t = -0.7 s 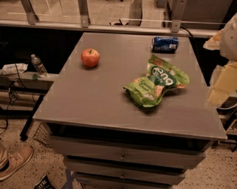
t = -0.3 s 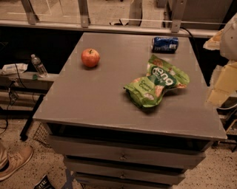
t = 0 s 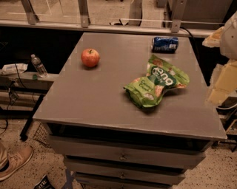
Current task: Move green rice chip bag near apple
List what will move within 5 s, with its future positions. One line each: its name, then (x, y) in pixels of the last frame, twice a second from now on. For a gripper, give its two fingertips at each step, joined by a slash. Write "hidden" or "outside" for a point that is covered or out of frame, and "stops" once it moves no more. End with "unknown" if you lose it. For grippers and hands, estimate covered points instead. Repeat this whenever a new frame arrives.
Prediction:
green rice chip bag: (156, 82) (156, 82) (156, 82) (156, 82) (156, 82) (156, 82) (156, 82) (156, 82) (155, 79) (152, 70) (144, 63)
robot gripper with yellow fingers: (203, 44)/(210, 105) (178, 39)/(200, 97) (168, 39)/(195, 93) (165, 40)/(193, 93) (156, 48)/(186, 94) (152, 56)/(182, 97) (151, 64)/(174, 96) (153, 71)/(166, 94) (153, 68)/(163, 88) (151, 59)/(160, 77) (144, 53)/(153, 70)

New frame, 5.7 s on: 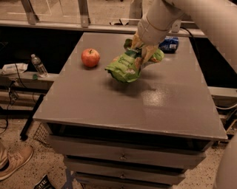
green rice chip bag: (133, 61) (127, 59) (122, 58) (118, 59) (116, 60) (114, 60) (114, 61) (111, 60) stops
robot gripper with yellow fingers: (133, 49)/(142, 65) (126, 47)/(135, 62) (121, 47)/(130, 61) (117, 47)/(127, 61) (114, 48)/(124, 62) (112, 49)/(123, 62) (112, 49)/(123, 63) (108, 49)/(121, 64) (100, 42)/(127, 68) (99, 40)/(131, 68) (111, 36)/(142, 68)

